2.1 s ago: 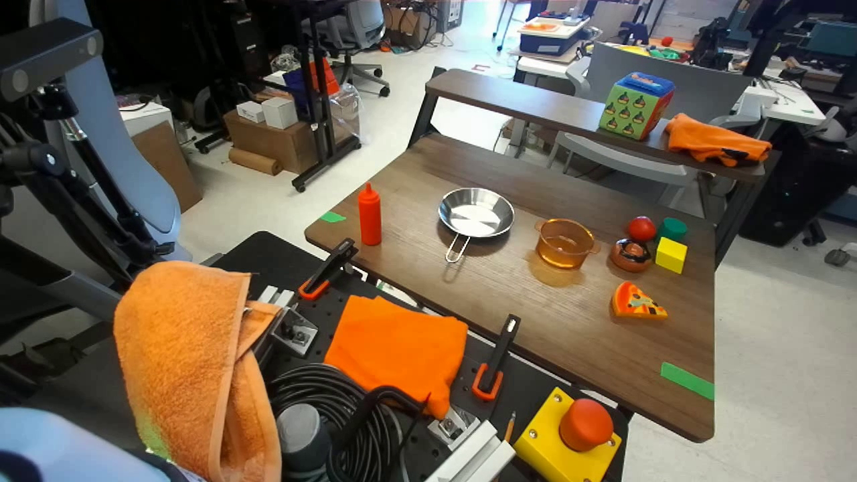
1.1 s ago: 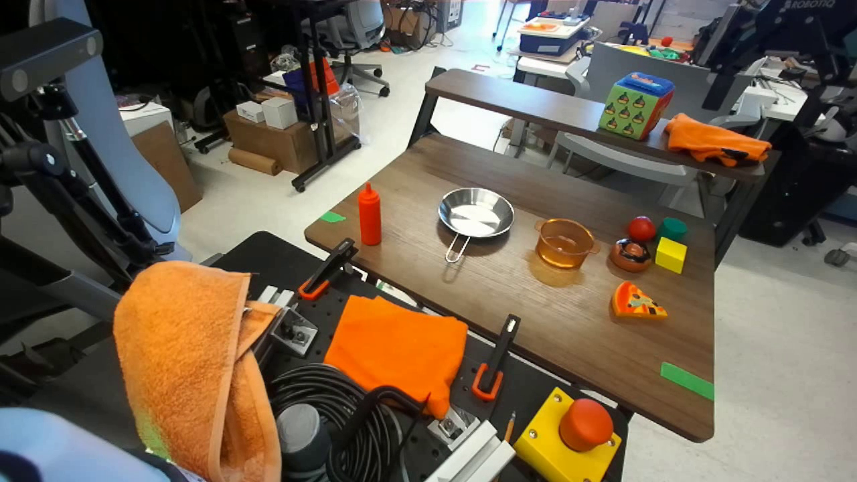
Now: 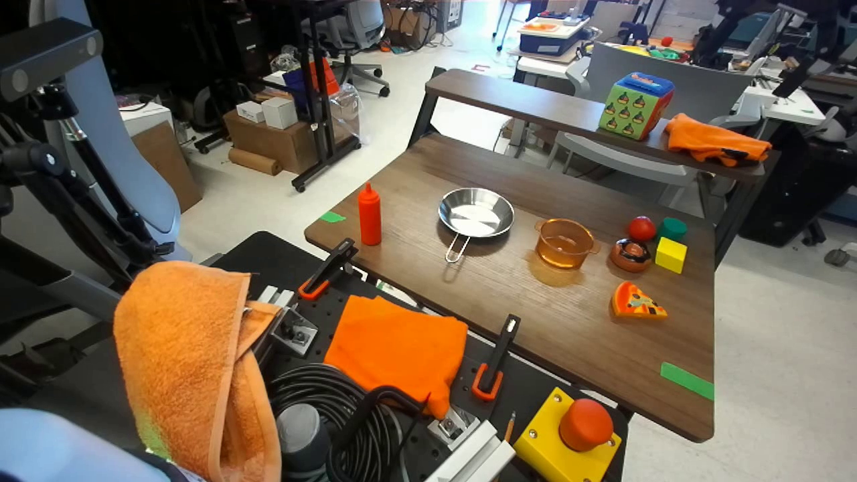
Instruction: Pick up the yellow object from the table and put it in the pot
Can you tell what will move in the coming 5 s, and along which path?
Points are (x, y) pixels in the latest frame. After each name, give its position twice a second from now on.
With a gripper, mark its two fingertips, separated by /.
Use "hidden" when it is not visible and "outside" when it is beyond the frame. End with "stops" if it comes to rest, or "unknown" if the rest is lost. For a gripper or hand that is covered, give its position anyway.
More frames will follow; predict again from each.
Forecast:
gripper: (778, 96)/(708, 61) (807, 105)/(724, 77) (816, 107)/(728, 83) (830, 114)/(740, 91) (830, 113)/(741, 89) (829, 111)/(741, 88) (829, 111)/(741, 88) stops

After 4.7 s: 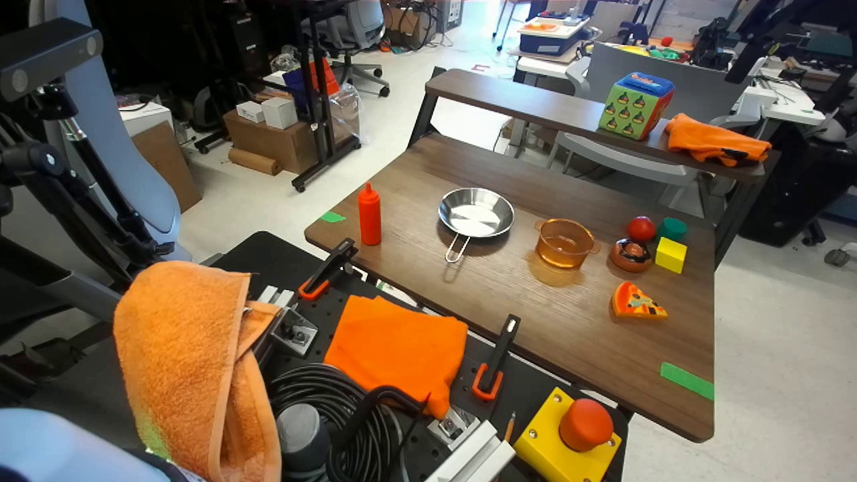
gripper: (822, 111)/(737, 86) (822, 111)/(737, 86) (822, 111)/(737, 86) (836, 125)/(741, 103) (825, 152)/(732, 131) (816, 160)/(730, 139) (796, 172)/(722, 152) (764, 182)/(700, 164) (759, 180)/(692, 163) (755, 177)/(689, 160) (763, 176)/(696, 161)

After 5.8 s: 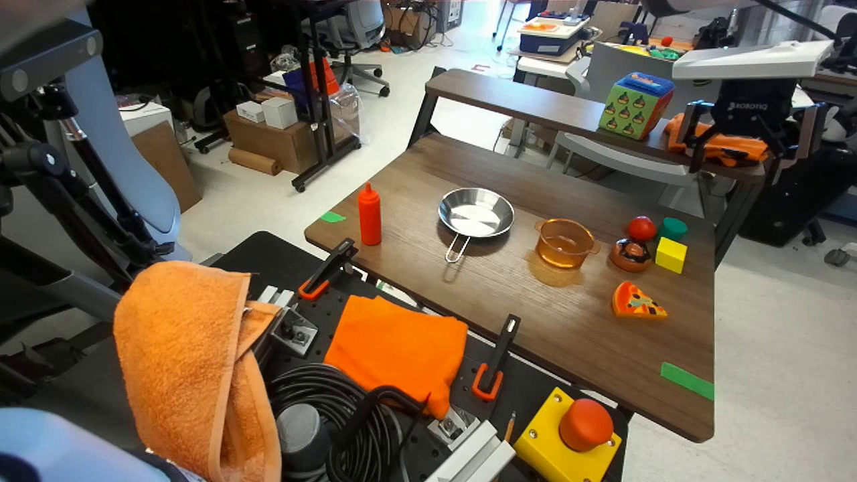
gripper: (769, 184)/(698, 174) (765, 184)/(696, 174) (763, 185)/(695, 174) (772, 167)/(702, 157) (780, 148)/(707, 139) (780, 147)/(705, 138) (779, 167)/(702, 154) (778, 176)/(701, 162) (773, 185)/(697, 169) (766, 192)/(690, 175) (747, 198)/(674, 181)

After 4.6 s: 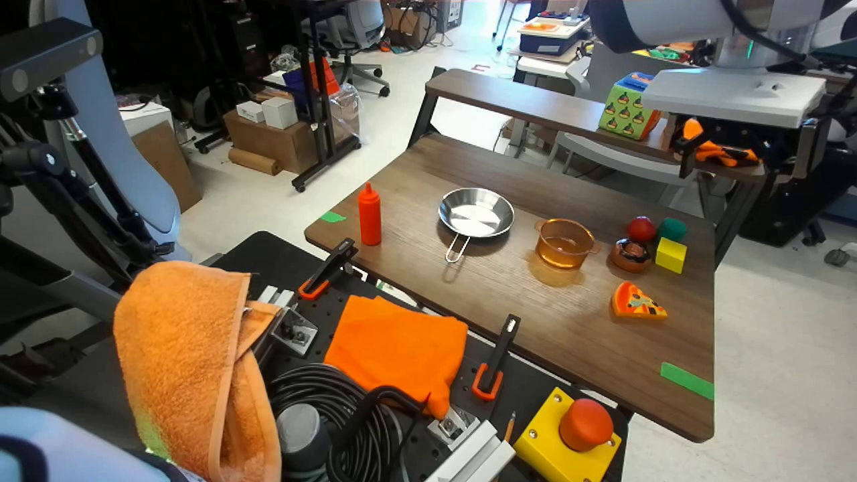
gripper: (765, 193)/(689, 177) (742, 199)/(671, 181) (737, 207)/(669, 189) (739, 218)/(670, 202) (746, 220)/(676, 207) (745, 208)/(675, 198) (756, 201)/(685, 189) (768, 186)/(693, 173) (757, 184)/(684, 169) (754, 186)/(680, 170) (747, 180)/(674, 168)

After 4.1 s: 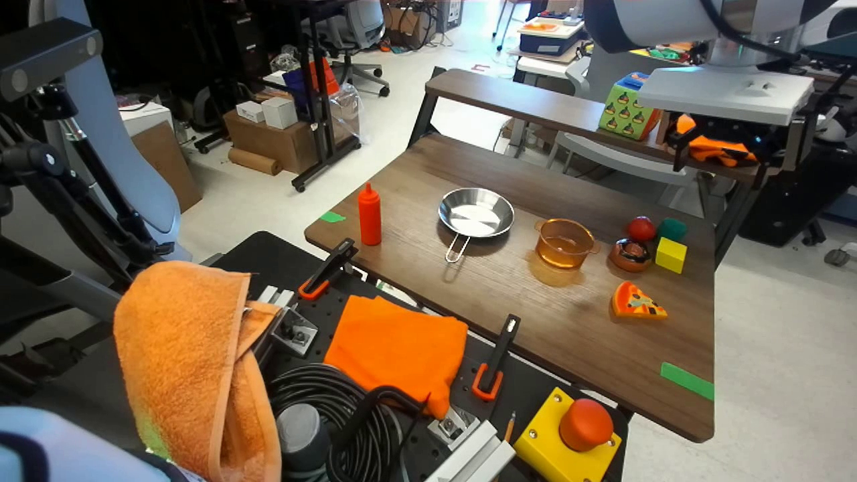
gripper: (756, 185)/(682, 170) (753, 185)/(680, 170) (741, 177)/(669, 166) (703, 181)/(638, 165) (695, 193)/(631, 175) (693, 197)/(629, 179) (694, 198)/(628, 181) (698, 195)/(630, 178) (713, 190)/(641, 173) (739, 198)/(665, 182) (724, 214)/(654, 198)

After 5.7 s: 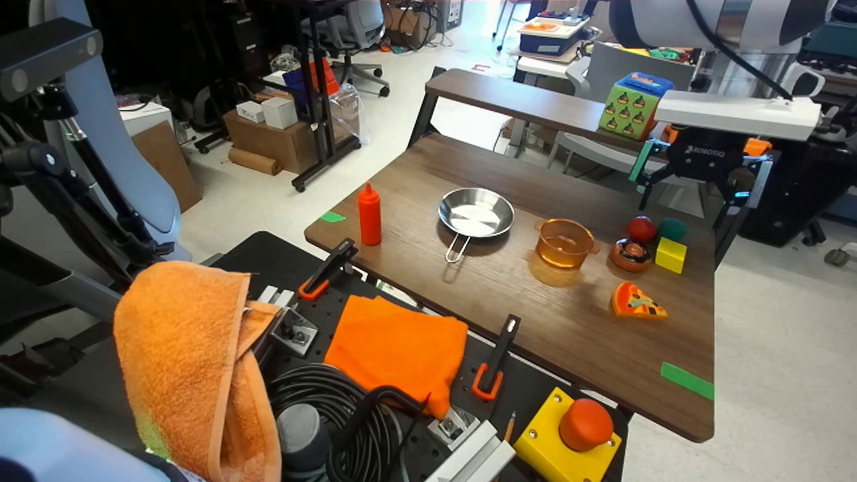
gripper: (714, 227)/(646, 211) (711, 226)/(644, 211) (714, 223)/(648, 209) (723, 220)/(656, 204) (723, 225)/(656, 208) (721, 228)/(654, 210) (721, 235)/(655, 217) (728, 246)/(661, 227) stops

